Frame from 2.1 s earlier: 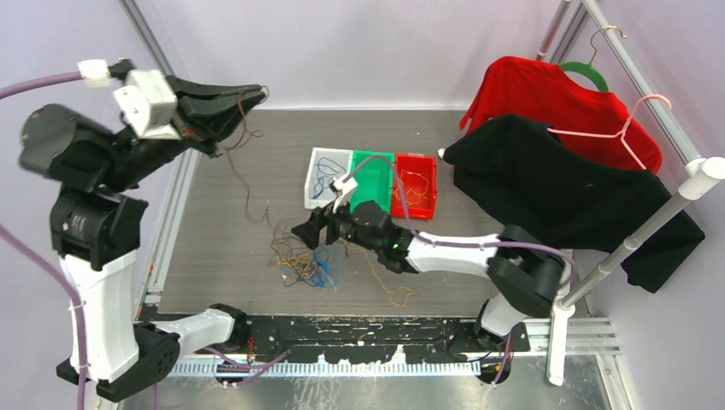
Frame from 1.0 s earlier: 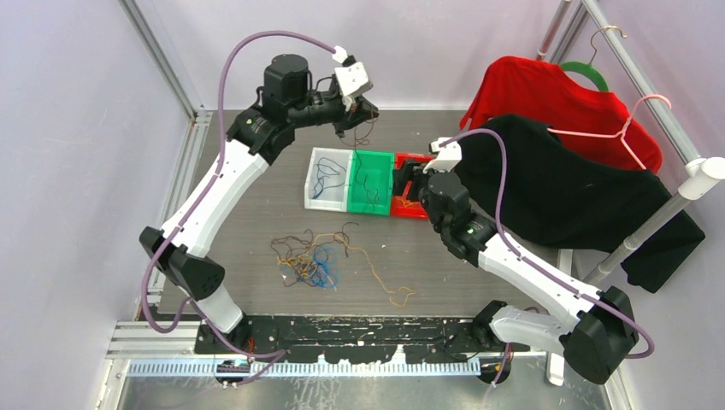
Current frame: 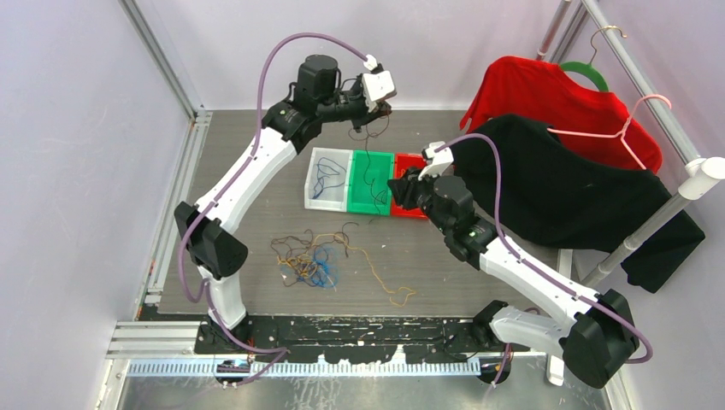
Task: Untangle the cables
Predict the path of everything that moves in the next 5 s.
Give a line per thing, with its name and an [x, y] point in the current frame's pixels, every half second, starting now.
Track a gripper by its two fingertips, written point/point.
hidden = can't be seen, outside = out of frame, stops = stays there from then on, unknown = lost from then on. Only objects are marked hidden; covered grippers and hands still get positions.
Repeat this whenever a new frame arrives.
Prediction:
brown cable: [372, 167] [370, 153] [375, 156] [375, 175] [370, 180] [369, 185] [369, 185] [369, 185] [369, 186] [370, 189] [372, 191]
robot's left gripper: [391, 109]/[392, 110] [392, 92]/[393, 93] [394, 101]/[395, 101] [397, 141]/[398, 141] [390, 148]/[391, 148] [378, 156]/[379, 158] [365, 141]/[372, 167] [363, 132]/[360, 162] [369, 118]/[364, 153] [366, 140]/[364, 173] [353, 185]/[347, 213]
robot's right gripper: [389, 181]/[397, 180] [376, 187]/[383, 185] [376, 186]/[383, 185] [404, 178]/[411, 179] [408, 181]/[414, 181] [415, 178]/[421, 179] [416, 180]/[422, 181] [414, 180]/[421, 181] [402, 178]/[415, 180] [382, 175]/[393, 179] [395, 184]/[406, 187]

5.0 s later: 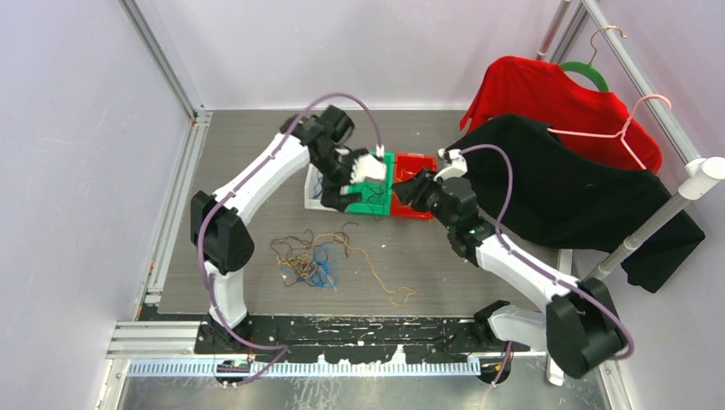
brown cable: [301, 249] [301, 249] [301, 249] [301, 249] [301, 249] [301, 249] [301, 249] [302, 249] [306, 245] [324, 227] [324, 231]
yellow cable: [338, 265] [338, 265] [338, 265] [338, 265] [338, 265] [338, 265] [338, 265] [338, 264] [340, 257] [346, 243] [347, 246]
light blue cable: [322, 267] [322, 267] [322, 267] [322, 267] [322, 267] [322, 267] [322, 267] [322, 267] [321, 264] [313, 240] [312, 246]
dark purple cable: [304, 267] [304, 267] [304, 267] [304, 267] [304, 267] [304, 267] [304, 267] [304, 267] [309, 261] [314, 233] [317, 238]
robot's left gripper: [352, 183]/[346, 212] [373, 200]/[364, 218] [374, 189]/[374, 190] [370, 180]/[370, 180] [368, 151]/[370, 181] [342, 119]/[358, 148] [277, 215]/[289, 235] [293, 240]/[299, 254] [300, 224]/[300, 225] [304, 201]/[304, 201] [309, 205]/[310, 205]
robot's right gripper: [395, 185]/[406, 188] [428, 183]/[435, 185] [431, 187]/[435, 188] [431, 188]/[433, 189] [432, 186]/[436, 188] [433, 172]/[464, 183] [416, 175]/[437, 182] [408, 191]/[423, 195] [397, 192]/[413, 195] [346, 198]/[366, 190] [313, 206]/[332, 194]

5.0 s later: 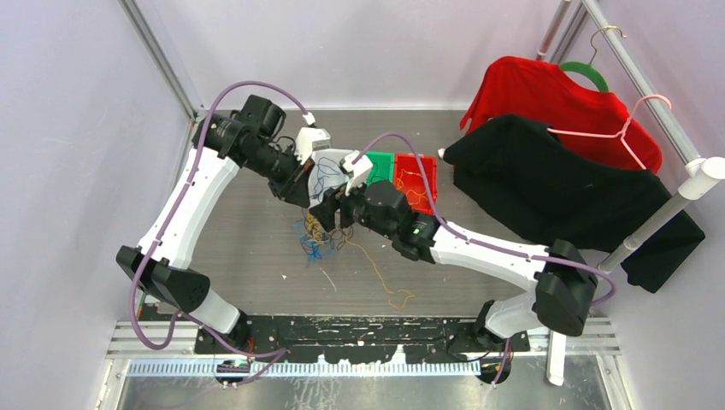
brown cable: [324, 231] [322, 231] [319, 231] [316, 230] [312, 230] [313, 229] [313, 218] [307, 189] [283, 141] [259, 121] [255, 119]
yellow cable: [347, 246] [346, 248] [345, 248] [344, 249] [343, 249] [344, 250] [342, 251] [333, 249] [308, 208] [285, 185] [288, 182]
light blue cable: [312, 246] [313, 249] [313, 250] [311, 251] [310, 253] [311, 255] [313, 261] [315, 271] [313, 238] [304, 202] [304, 199]
dark purple cable: [317, 238] [315, 239] [314, 240] [313, 241] [311, 241] [311, 242] [313, 241] [315, 235] [302, 196] [284, 177] [282, 173]
robot's left gripper: [309, 204]/[310, 204] [309, 206]/[309, 206] [305, 205]/[305, 205] [302, 203]/[302, 204] [302, 203]/[303, 204] [306, 202]/[307, 202] [306, 188]/[306, 189] [303, 149]/[304, 149] [259, 75]/[260, 75] [216, 44]/[217, 45] [220, 57]/[221, 58]
robot's right gripper: [312, 208]/[332, 195] [312, 190]/[335, 182] [311, 205]/[332, 197] [331, 201]/[352, 195] [319, 221]/[335, 209] [293, 223]/[306, 209] [285, 220]/[294, 212] [297, 244]/[309, 237] [311, 251]/[323, 245] [330, 249]/[336, 247] [334, 239]/[353, 232]

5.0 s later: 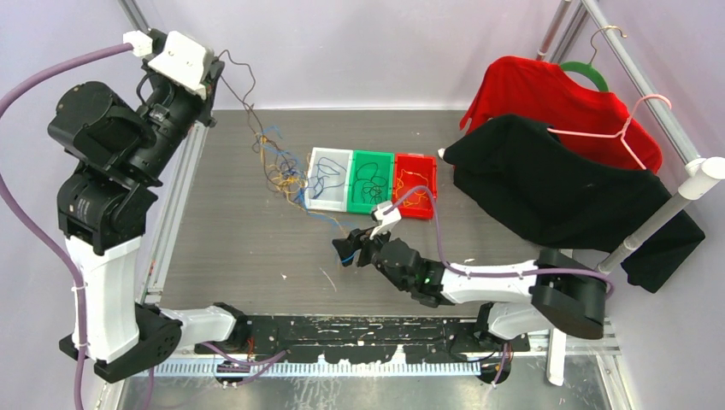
brown cable: [255, 118] [273, 162] [284, 168] [283, 165] [267, 145] [259, 138] [270, 162] [281, 186] [288, 200] [287, 197] [286, 193]
yellow cable: [289, 181] [276, 223] [288, 235] [288, 233] [281, 211] [289, 208] [294, 222] [299, 236] [301, 243] [298, 237] [296, 233]
light blue cable: [305, 199] [279, 238] [292, 249] [289, 244] [299, 238] [321, 251] [327, 250] [333, 248] stops
dark purple cable: [282, 172] [280, 208] [295, 216] [295, 214] [281, 199] [285, 204] [290, 221] [295, 238] [296, 248] [292, 244] [291, 239]
robot's left gripper: [221, 59]/[222, 59] [257, 106]/[258, 107] [264, 118]/[265, 119] [261, 115]/[262, 116] [241, 88]/[242, 89] [222, 74]/[223, 74] [216, 90]/[217, 90] [265, 138]/[266, 139] [279, 150]/[280, 151] [277, 146]/[278, 147] [275, 140]/[276, 141]
robot's right gripper: [334, 240]/[355, 232] [301, 204]/[321, 185] [279, 202]/[290, 190] [287, 199]/[287, 199] [317, 229]/[317, 229] [348, 226]/[348, 226] [405, 204]/[406, 204] [329, 210]/[346, 198] [280, 182]/[286, 169] [285, 190]/[294, 176] [304, 191]/[314, 176]

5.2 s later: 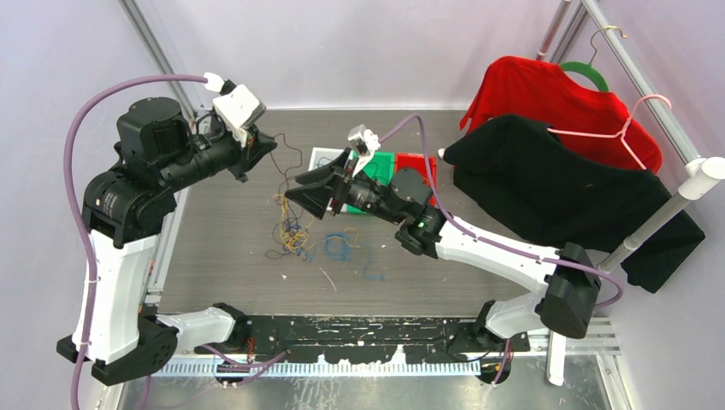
brown cable: [285, 190] [281, 187] [277, 184] [272, 173] [267, 157] [264, 141] [267, 147] [274, 171] [283, 198] [291, 212] [294, 222]
yellow cable: [296, 231] [296, 237] [296, 244] [301, 262] [309, 287] [308, 287] [309, 283] [309, 270] [313, 257] [320, 258] [323, 263]
dark purple cable: [290, 237] [292, 242] [294, 247] [300, 264] [308, 286] [308, 287] [308, 287] [305, 278] [309, 264] stops
robot's left gripper: [276, 140]/[277, 141] [278, 141]/[278, 142] [278, 131]/[279, 132] [266, 99]/[267, 99] [238, 51]/[239, 51] [222, 22]/[223, 23] [229, 34]/[230, 34] [239, 88]/[240, 89] [272, 168]/[274, 169] [283, 195]/[289, 202] [292, 197]/[302, 209]
robot's right gripper: [287, 191]/[296, 177] [272, 180]/[280, 169] [250, 198]/[252, 195] [268, 230]/[270, 229] [286, 244]/[289, 242] [294, 248]/[308, 238] [283, 222]/[299, 203] [288, 198]/[288, 197] [296, 172]/[296, 171] [295, 177]/[295, 177] [289, 186]/[289, 186]

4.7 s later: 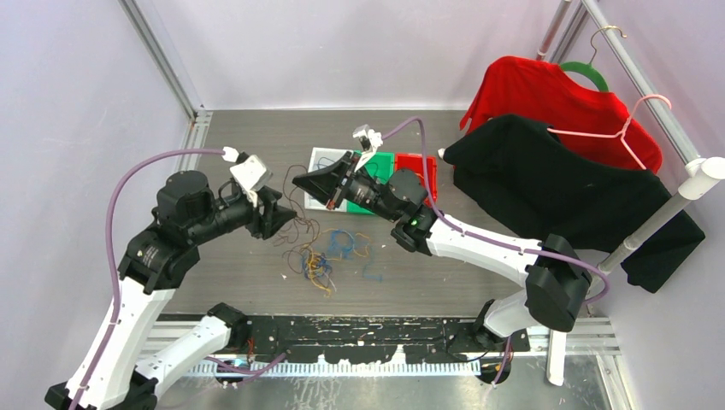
brown cable: [294, 217] [293, 226] [293, 215] [291, 209] [286, 197] [265, 140] [293, 128] [337, 142] [363, 142] [384, 144] [377, 161]
dark purple cable: [314, 265] [314, 266] [313, 266] [312, 267] [318, 275] stops
robot's left gripper: [283, 195]/[296, 210] [298, 202]/[299, 203] [295, 190]/[296, 191] [294, 179]/[295, 180] [269, 126]/[270, 127] [226, 36]/[228, 37] [265, 22]/[266, 23] [346, 90]/[347, 91] [378, 102]/[379, 103] [381, 65]/[382, 66] [376, 115]/[376, 116]
robot's right gripper: [293, 179]/[294, 179] [288, 188]/[288, 188] [310, 218]/[319, 199] [287, 241]/[297, 224] [301, 244]/[304, 241] [312, 260]/[314, 258] [318, 249]/[335, 239] [382, 196]/[403, 195] [412, 195]/[430, 196] [411, 196]/[428, 198] [416, 202]/[432, 204]

